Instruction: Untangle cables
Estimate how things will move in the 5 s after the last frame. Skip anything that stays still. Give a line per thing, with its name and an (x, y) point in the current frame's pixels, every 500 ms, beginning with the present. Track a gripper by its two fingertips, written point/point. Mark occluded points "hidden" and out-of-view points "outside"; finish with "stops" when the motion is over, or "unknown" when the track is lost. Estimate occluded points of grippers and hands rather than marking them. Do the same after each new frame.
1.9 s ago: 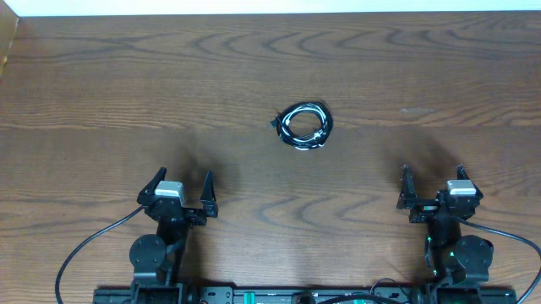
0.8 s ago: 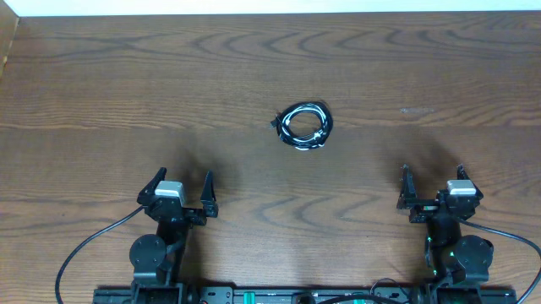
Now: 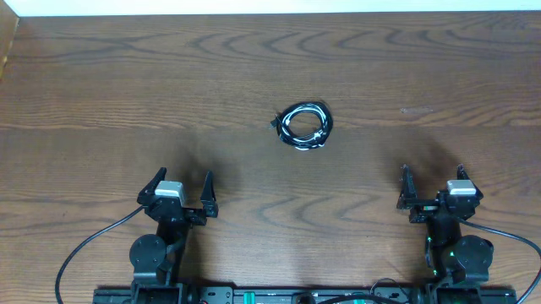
black cable: (303, 124) (303, 124) (303, 124) (303, 124) (303, 124) (303, 124) (303, 124) (303, 124) (303, 119) (305, 97) (338, 88)
white cable: (304, 127) (304, 127) (304, 127) (304, 127) (304, 127) (304, 127) (304, 127) (304, 127) (305, 127) (302, 117) (334, 119)
robot's left gripper: (166, 170)/(209, 173) (166, 170)/(209, 173) (150, 154)/(200, 162) (203, 119)/(241, 125) (227, 137)/(255, 119) (225, 149)/(253, 127) (221, 149)/(250, 128) (227, 150)/(257, 131) (222, 150)/(254, 133) (233, 156)/(267, 142) (238, 157)/(273, 145)
robot's right gripper: (407, 170)/(455, 169) (386, 176)/(427, 159) (397, 187)/(446, 163) (367, 133)/(392, 119) (328, 123)/(348, 130) (329, 112)/(347, 122) (316, 112)/(330, 120) (312, 116)/(320, 120) (307, 104)/(307, 104) (320, 48)/(320, 48) outside

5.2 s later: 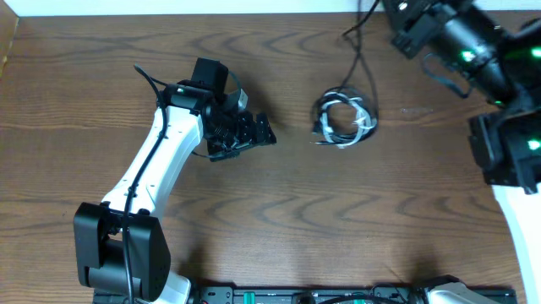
black cable: (351, 84) (353, 93) (296, 61) (310, 80) (323, 97) (332, 114) (357, 134) (351, 128) (359, 122) stops
white cable: (347, 119) (352, 133) (283, 85) (300, 101) (312, 118) (311, 141) (333, 146) stops
robot's left gripper: (239, 153)/(274, 141) (250, 156)/(286, 145) (265, 143)/(302, 134) (255, 108)/(291, 93) (262, 120)/(297, 104) (259, 133)/(297, 119) (251, 138)/(290, 125) (254, 157)/(291, 146) (281, 155)/(318, 148) (294, 154)/(313, 150) (307, 150)/(309, 150)
robot's right gripper: outside outside outside outside outside outside (370, 42)/(380, 46) (390, 75)/(440, 88) (360, 93)/(406, 104) (346, 104)/(390, 111) (344, 107)/(388, 114)

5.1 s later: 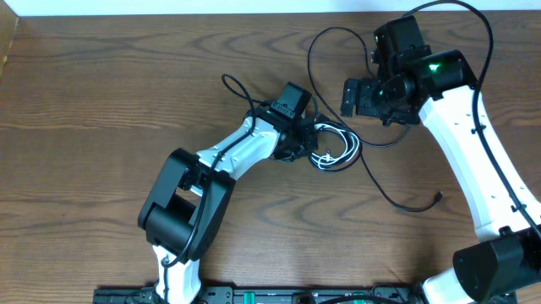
black cable: (359, 123) (358, 126) (358, 126) (358, 126) (358, 126) (358, 126) (356, 124) (351, 120) (336, 122) stops
white cable: (333, 146) (330, 146) (330, 146) (330, 146) (329, 146) (328, 146) (323, 142) (311, 133) (292, 125) stops
robot's left gripper: (310, 150)/(311, 150) (319, 118)/(320, 118) (295, 118)/(305, 115) (234, 133)/(265, 120) (228, 138)/(261, 123) (228, 138)/(261, 123) (228, 138)/(261, 123) (227, 139)/(261, 125) (224, 142)/(263, 125) stops
robot's right gripper: (344, 107)/(388, 114) (343, 109)/(387, 116) (342, 108)/(386, 115) (320, 119)/(358, 121) (300, 120)/(333, 132) (299, 125)/(326, 145) (312, 125)/(313, 126) (315, 101)/(315, 101) (346, 74)/(346, 74) (311, 93)/(348, 99) (295, 106)/(334, 102)

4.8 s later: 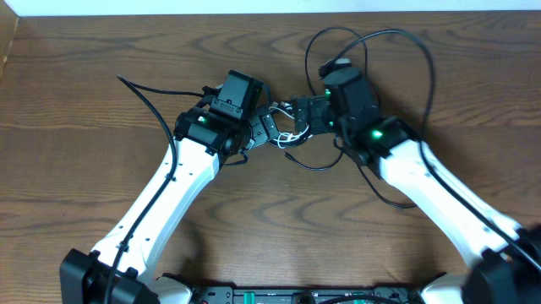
robot's left gripper: (227, 143)/(266, 126) (227, 143)/(266, 126) (227, 143)/(266, 126) (227, 143)/(266, 126) (227, 143)/(266, 126) (227, 143)/(266, 126) (227, 143)/(266, 126) (227, 143)/(266, 126) (227, 142)/(266, 125) (256, 122)/(291, 106) (266, 123)/(291, 110)
robot's right gripper: (294, 105)/(335, 100) (300, 108)/(338, 105) (296, 109)/(334, 101) (277, 124)/(304, 106) (278, 127)/(293, 114) (281, 104)/(281, 104) (301, 63)/(301, 63) (304, 83)/(323, 74) (347, 91)/(385, 97) (354, 102)/(393, 111) (354, 109)/(394, 118)

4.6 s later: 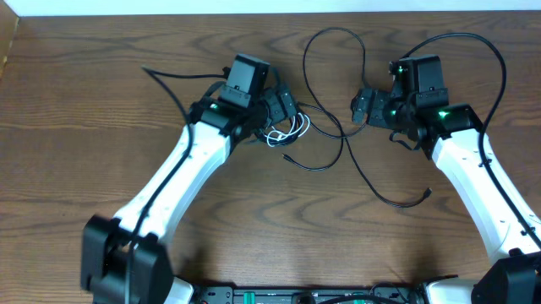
black cable: (331, 122) (331, 122) (331, 122) (332, 121) (335, 120) (334, 121) (334, 122) (335, 122) (339, 119) (357, 124) (362, 132)
white cable: (288, 125) (288, 125) (289, 125) (292, 122) (306, 106) (307, 109) (314, 112) (314, 114) (322, 111) (325, 119) (294, 133)
robot's left gripper: (257, 117)/(292, 100) (269, 121)/(289, 110) (278, 112)/(283, 110) (308, 92)/(310, 91) (313, 65)/(314, 65) (319, 67)/(320, 66) (320, 68)/(321, 67) (320, 72)/(321, 71) (320, 78)/(321, 77) (278, 127)/(279, 125) (233, 143)/(234, 142)
robot's right gripper: (354, 104)/(393, 112) (354, 109)/(394, 118) (354, 109)/(394, 118) (354, 110)/(394, 119) (343, 108)/(379, 117) (333, 108)/(367, 115) (334, 126)/(369, 117) (342, 124)/(375, 100) (352, 108)/(352, 108) (400, 78)/(400, 78) (441, 79)/(441, 79)

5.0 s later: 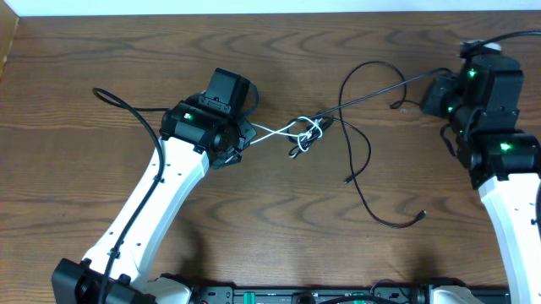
black cable: (362, 132) (361, 137) (363, 137) (363, 136) (359, 137) (360, 135) (350, 141) (346, 144) (351, 144) (357, 144) (359, 143)
white cable: (294, 133) (298, 132) (316, 119) (319, 116) (310, 122) (321, 119) (294, 138) (283, 150) (304, 146) (325, 142) (333, 141)
robot's left gripper: (233, 143)/(234, 142) (297, 96)/(298, 96) (333, 69)/(333, 69) (326, 71)/(327, 71) (326, 71)/(327, 70) (319, 86)/(320, 86) (268, 117)/(269, 116) (308, 79)/(309, 78) (326, 93)/(327, 93) (351, 91)/(352, 91) (352, 92)/(353, 91)
robot's right gripper: (441, 79)/(441, 79) (435, 84)/(470, 103) (394, 95)/(432, 105) (341, 111)/(369, 106) (328, 110)/(342, 111) (339, 113)/(339, 113) (377, 93)/(377, 93) (361, 108)/(389, 109) (349, 114)/(384, 119) (348, 113)/(383, 118) (338, 119)/(373, 122)

